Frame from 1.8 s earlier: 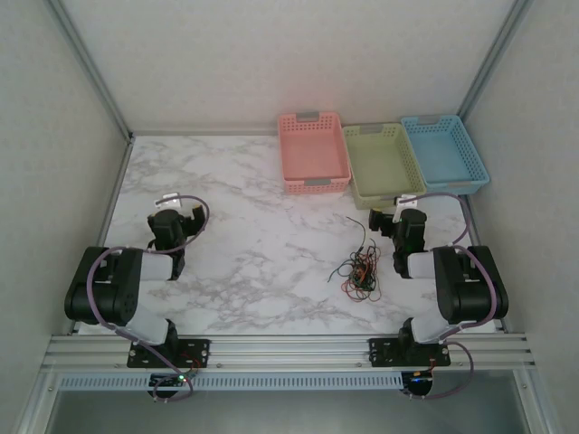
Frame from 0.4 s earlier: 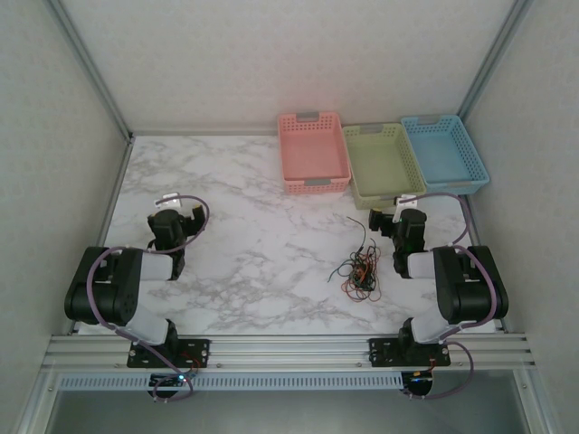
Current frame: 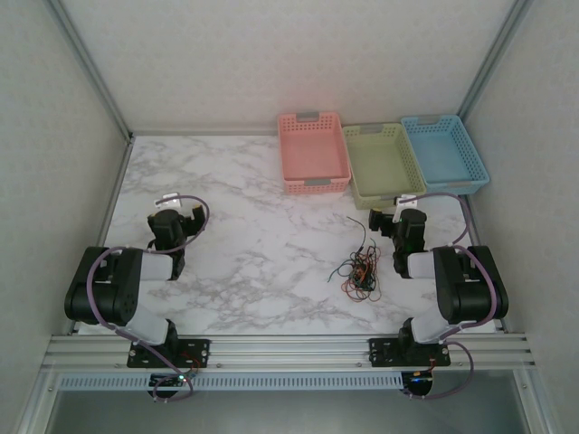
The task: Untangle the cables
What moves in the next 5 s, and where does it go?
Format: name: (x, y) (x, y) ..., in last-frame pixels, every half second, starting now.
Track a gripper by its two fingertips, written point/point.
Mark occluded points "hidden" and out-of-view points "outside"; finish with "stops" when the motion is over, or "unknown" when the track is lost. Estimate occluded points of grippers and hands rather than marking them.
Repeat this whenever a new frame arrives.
pink plastic basket: (313, 153) (313, 153) (313, 153) (313, 153) (312, 152) (306, 151) (287, 152) (268, 152) (249, 153) (238, 154) (236, 154)
green plastic basket: (383, 165) (383, 165) (383, 165) (383, 165) (382, 164) (375, 159) (356, 158) (336, 157) (315, 157) (304, 158) (302, 158)
blue plastic basket: (444, 156) (444, 156) (444, 156) (444, 156) (444, 157) (440, 161) (421, 159) (402, 157) (382, 155) (371, 155) (369, 154)
robot's left gripper: (161, 213)/(193, 206) (161, 213)/(192, 206) (138, 192)/(166, 172) (154, 211)/(184, 194) (152, 231)/(185, 219) stops
robot's right gripper: (377, 210)/(407, 212) (397, 171)/(430, 178) (404, 145)/(434, 155) (409, 144)/(430, 151) (407, 157)/(421, 160) (408, 157)/(411, 158) (388, 152)/(391, 153) (365, 151)/(368, 151) (344, 152)/(347, 152) (327, 153)/(337, 155) (325, 136)/(343, 138)

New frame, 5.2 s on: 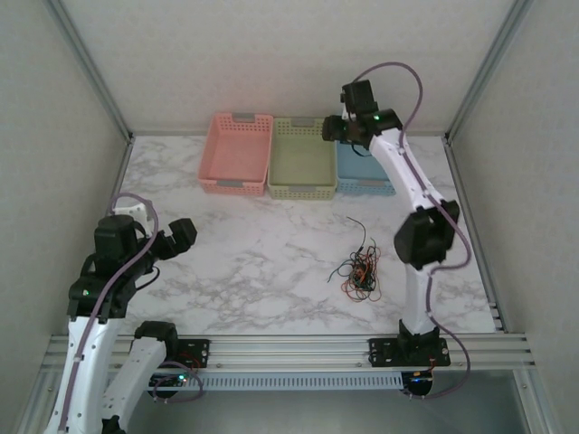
tangled multicolored cable bundle: (360, 272) (360, 272) (360, 272) (360, 272) (358, 271) (327, 260) (294, 249) (289, 250) (291, 258) stops
thin black cable: (364, 255) (364, 255) (364, 255) (363, 255) (359, 256) (327, 241) (293, 230) (287, 231) (289, 241) stops
thin black cable: (364, 276) (364, 276) (364, 276) (363, 275) (361, 273) (331, 260) (299, 249) (293, 250) (293, 258) stops
robot's left gripper: (153, 234)/(186, 222) (146, 235)/(179, 221) (152, 234)/(184, 222) (156, 235)/(188, 223) (156, 235)/(188, 223) (157, 235)/(189, 224) (181, 233)/(207, 220) (231, 259)/(255, 252) (243, 266)/(265, 262) (252, 270)/(269, 268) (262, 269)/(262, 269)
robot's right gripper: (328, 130)/(348, 132) (359, 207)/(379, 209) (357, 257)/(375, 261) (354, 268)/(372, 274) (356, 270)/(361, 271) (327, 255)/(330, 256) (296, 244)/(298, 244) (289, 245)/(295, 246) (289, 248)/(304, 249) (293, 243)/(308, 243) (297, 239)/(312, 239)

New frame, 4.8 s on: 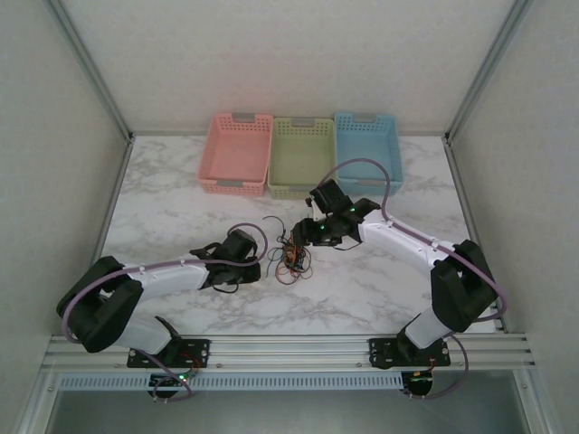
thin black cable: (289, 241) (290, 240) (291, 239) (291, 237) (291, 234) (290, 230) (295, 226) (301, 222) (307, 218) stops
robot's left gripper: (255, 269)/(258, 269) (261, 261)/(262, 261) (261, 262)/(262, 262) (259, 262)/(262, 262) (257, 262)/(268, 262) (259, 262)/(271, 261) (261, 251)/(274, 252) (267, 233)/(283, 236) (271, 227)/(288, 233) (277, 225)/(294, 235) (278, 225)/(295, 237)
robot's right gripper: (295, 239)/(311, 239) (302, 233)/(318, 232) (306, 217)/(319, 216) (313, 219)/(314, 219) (314, 204)/(314, 204) (316, 198)/(317, 198) (317, 182)/(317, 182) (317, 174)/(317, 174) (317, 169)/(317, 169) (314, 165)/(314, 165) (313, 165)/(313, 165)

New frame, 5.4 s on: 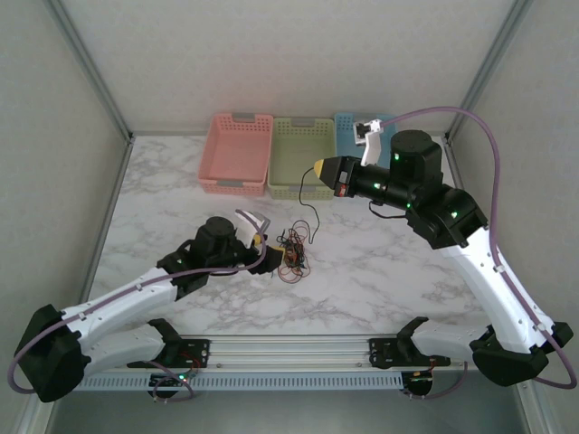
thin black cable: (307, 217) (307, 217) (306, 216) (310, 217) (312, 218) (302, 214) (281, 185) (253, 147) (231, 140) (239, 150) (246, 159)
robot's left gripper: (267, 234)/(284, 246) (273, 228)/(289, 243) (295, 222)/(305, 233) (294, 234)/(295, 234) (278, 221)/(278, 221) (273, 202)/(273, 202) (256, 164)/(257, 164) (220, 130)/(220, 130) (216, 129)/(216, 129) (224, 143)/(230, 141) (209, 156)/(227, 150)
robot's right gripper: (315, 166)/(316, 166) (315, 166)/(315, 166) (313, 166)/(314, 166) (320, 161)/(321, 161) (367, 159)/(367, 159) (341, 179)/(341, 179) (312, 186)/(334, 186) (328, 197)/(352, 196) (338, 214)/(362, 212) (338, 218)/(362, 216) (330, 223)/(351, 223)

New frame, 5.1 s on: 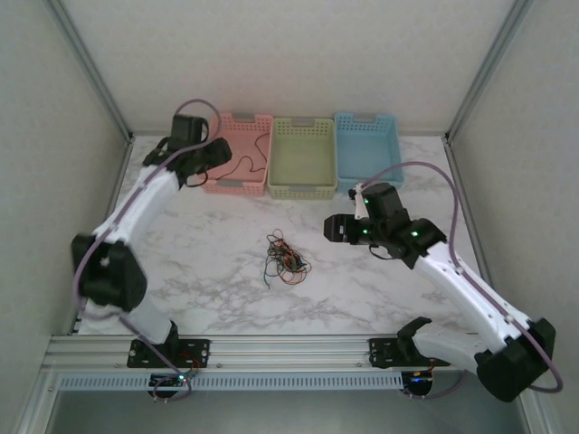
tangled multicolored cable bundle: (287, 259) (287, 259) (287, 259) (287, 259) (286, 258) (285, 257) (285, 257) (285, 258) (278, 254) (261, 261) (249, 265)
thin black cable: (289, 259) (289, 259) (289, 259) (289, 259) (288, 258) (288, 256) (288, 256) (289, 257) (300, 236) (333, 231) (342, 228)
robot's left gripper: (205, 156)/(224, 149) (197, 217)/(217, 210) (182, 233)/(205, 227) (182, 235)/(205, 228) (211, 243)/(228, 235) (243, 239)/(258, 232) (262, 241)/(275, 237) (273, 233)/(273, 233) (250, 235)/(250, 234) (224, 243)/(224, 243) (220, 248)/(232, 245)
robot's right gripper: (325, 227)/(344, 227) (278, 243)/(291, 241) (265, 246)/(275, 242) (271, 245)/(271, 245) (276, 243)/(276, 243) (276, 254)/(276, 254) (277, 254)/(278, 254) (279, 254)/(279, 254) (318, 229)/(318, 229) (361, 220)/(361, 220) (343, 222)/(343, 222)

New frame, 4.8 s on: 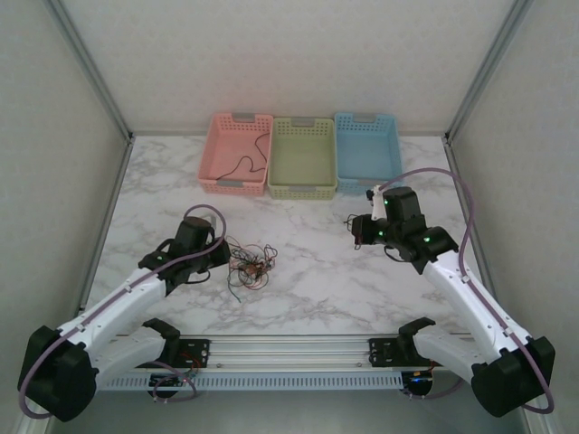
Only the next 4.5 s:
thin black cable: (354, 229) (326, 225) (306, 207) (280, 234) (278, 232) (276, 226) (273, 211) (219, 198) (222, 181) (230, 149)
robot's left gripper: (225, 246)/(225, 246) (219, 229)/(236, 225) (228, 206)/(245, 202) (245, 200)/(260, 197) (266, 228)/(279, 228) (276, 226)/(276, 226) (275, 183)/(275, 183) (171, 141)/(171, 141) (175, 135)/(175, 135) (195, 105)/(196, 105)
robot's right gripper: (352, 224)/(353, 224) (334, 221)/(334, 221) (318, 203)/(319, 203) (292, 241)/(292, 240) (292, 243)/(292, 243) (293, 245)/(293, 245) (291, 258)/(291, 257) (295, 258)/(295, 258) (296, 239)/(297, 237) (311, 233)/(314, 229)

